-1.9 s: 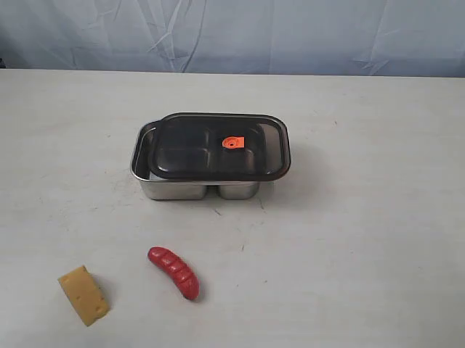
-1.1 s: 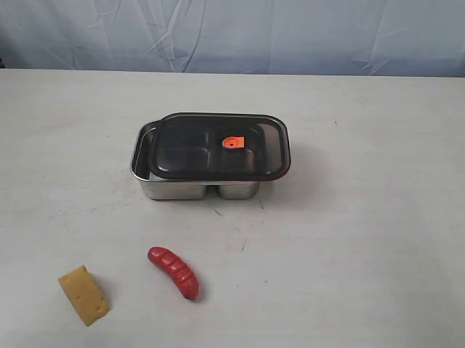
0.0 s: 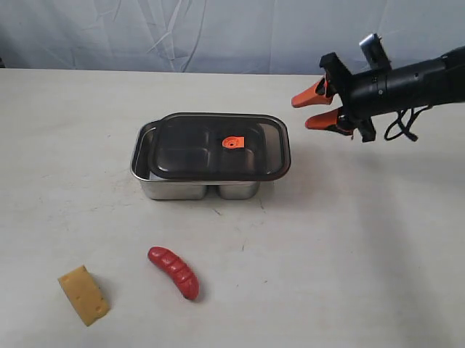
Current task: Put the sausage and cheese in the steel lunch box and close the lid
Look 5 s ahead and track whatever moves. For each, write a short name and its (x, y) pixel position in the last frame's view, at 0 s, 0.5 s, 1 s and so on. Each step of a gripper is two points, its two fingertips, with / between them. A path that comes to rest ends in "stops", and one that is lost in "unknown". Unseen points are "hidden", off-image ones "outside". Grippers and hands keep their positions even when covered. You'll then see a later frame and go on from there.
dark translucent lid with orange seal and valve: (219, 146) (219, 146) (219, 146) (216, 145) (211, 127) (232, 67) (318, 74) (346, 101) (318, 166) (289, 221) (280, 244)
robot's right gripper: (293, 103)/(307, 125) (282, 130)/(294, 152) (264, 143)/(278, 163) (261, 150)/(268, 160) (257, 127)/(260, 134) (272, 42)/(276, 48) (393, 25)/(403, 22) (358, 88)/(365, 78) (342, 174)/(347, 162) (278, 251)/(283, 236) (262, 299)/(269, 279)

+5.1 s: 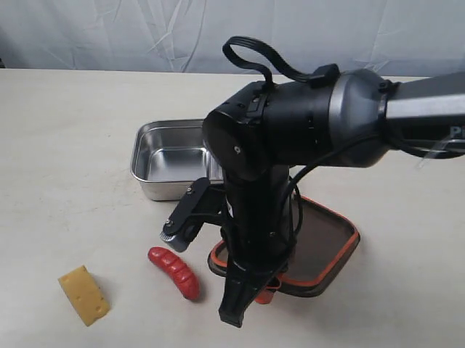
dark translucent lid with orange seal and valve: (285, 243) (283, 260) stops
robot's left gripper: outside outside outside outside outside outside (14, 22)/(14, 22) outside (45, 67)/(45, 68) outside (59, 211)/(59, 211)
robot's right gripper: (262, 302)/(270, 281) (254, 321)/(266, 292) (248, 314)/(265, 273) (241, 216)/(241, 216) (243, 207)/(243, 206) (237, 200)/(237, 200) (238, 199)/(239, 198) (244, 193)/(244, 193) (241, 190)/(241, 190) (239, 179)/(240, 179) (254, 204)/(254, 203)

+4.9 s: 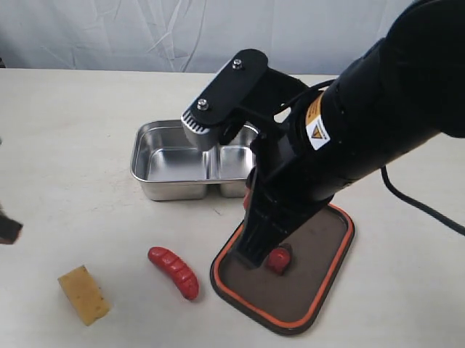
red sausage: (175, 271) (175, 271) (175, 271) (175, 271) (175, 271) (182, 244) (187, 174) (182, 113) (185, 120) (182, 134) (177, 150)
robot's left gripper: (15, 233)/(15, 233) (102, 228)/(105, 232) (155, 199)/(151, 250) (172, 237)/(155, 284) (183, 252)/(165, 296) (180, 268)/(169, 294) (183, 148)/(184, 174) (178, 108)/(189, 127) (179, 119)/(194, 134) (173, 115)/(192, 131) (72, 205)/(94, 223)
robot's right gripper: (253, 204)/(253, 203) (260, 207)/(260, 207) (270, 219)/(270, 218) (269, 225)/(270, 225) (273, 229)/(273, 228) (276, 231)/(276, 231) (276, 231)/(276, 231) (278, 237)/(278, 237) (285, 245)/(285, 245) (281, 253)/(281, 253) (285, 258)/(286, 258)

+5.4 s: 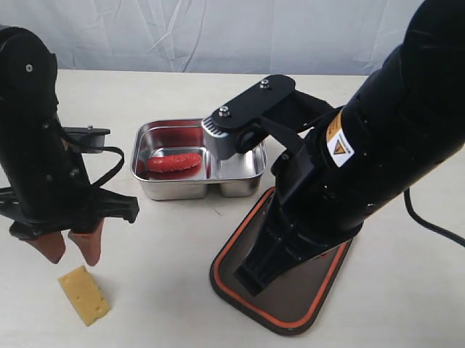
yellow cheese wedge: (84, 295) (84, 295) (84, 295) (84, 295) (84, 293) (85, 291) (85, 291) (85, 291) (86, 291) (87, 291) (104, 274)
robot's left gripper: (58, 259)/(95, 261) (62, 269)/(100, 259) (43, 271)/(84, 262) (64, 275)/(122, 253) (44, 284)/(103, 262) (65, 271)/(118, 244) (56, 281)/(109, 256) (57, 282)/(111, 258) (49, 297)/(104, 275) (70, 285)/(107, 270) (75, 284)/(107, 270)
robot's right gripper: (271, 246)/(272, 245) (270, 245)/(270, 245) (266, 241)/(266, 241) (263, 238)/(263, 238) (261, 237)/(261, 237) (257, 234)/(257, 234) (256, 235)/(256, 235) (255, 237)/(255, 236) (255, 237)/(255, 236) (254, 238)/(254, 237) (263, 253)/(263, 252)

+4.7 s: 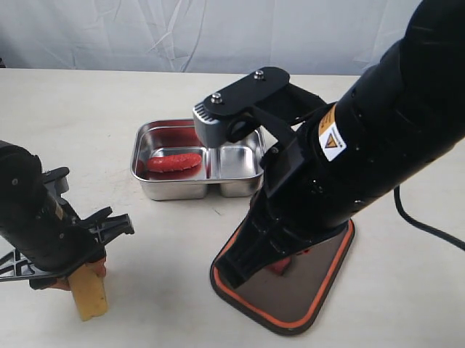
dark translucent lid with orange seal and valve: (283, 260) (283, 260) (283, 260) (283, 260) (283, 260) (283, 260) (283, 260) (283, 260) (283, 260) (288, 268) (298, 273)
yellow cheese wedge: (88, 291) (115, 263) (148, 178) (194, 127) (230, 148) (237, 163) stops
robot's left gripper: (74, 284)/(106, 270) (91, 280)/(122, 266) (134, 144)/(159, 130) (177, 103)/(201, 96) (232, 140)/(253, 137) (235, 155)/(265, 151) (203, 127)/(203, 128) (151, 193)/(151, 193) (140, 220)/(140, 220) (140, 219)/(141, 219) (137, 235)/(137, 235)
robot's right gripper: (254, 241)/(254, 241) (268, 258)/(268, 258) (278, 255)/(278, 254) (327, 189)/(327, 189) (353, 178)/(354, 178) (393, 131)/(394, 131) (397, 178)/(397, 178) (378, 210)/(411, 210) (338, 224)/(369, 225) (342, 230)/(352, 230) (354, 242)/(364, 241)

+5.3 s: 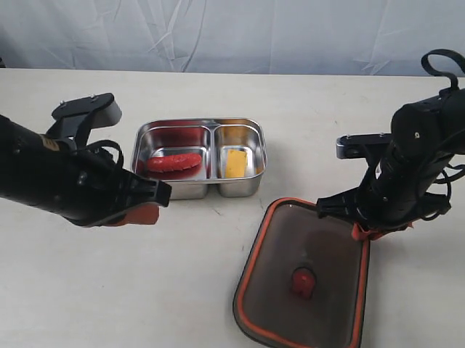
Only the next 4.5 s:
dark translucent lid with orange seal and valve: (303, 276) (288, 267) (274, 258) (257, 248) (230, 237) (214, 229) (209, 224) (189, 155) (166, 88) (180, 98)
robot's left gripper: (155, 214)/(156, 214) (168, 216)/(194, 213) (180, 217)/(211, 212) (192, 212)/(221, 207) (190, 206)/(218, 202) (199, 202)/(207, 200) (197, 202)/(206, 200) (181, 144)/(189, 148) (153, 51)/(159, 63) (167, 73)/(168, 85)
robot's right gripper: (358, 236)/(368, 235) (359, 227)/(369, 226) (340, 207)/(351, 207) (312, 199)/(322, 199) (287, 189)/(296, 190) (278, 183)/(287, 184) (267, 180)/(289, 184) (320, 119)/(346, 121) (374, 103)/(406, 105) (402, 100)/(435, 102)

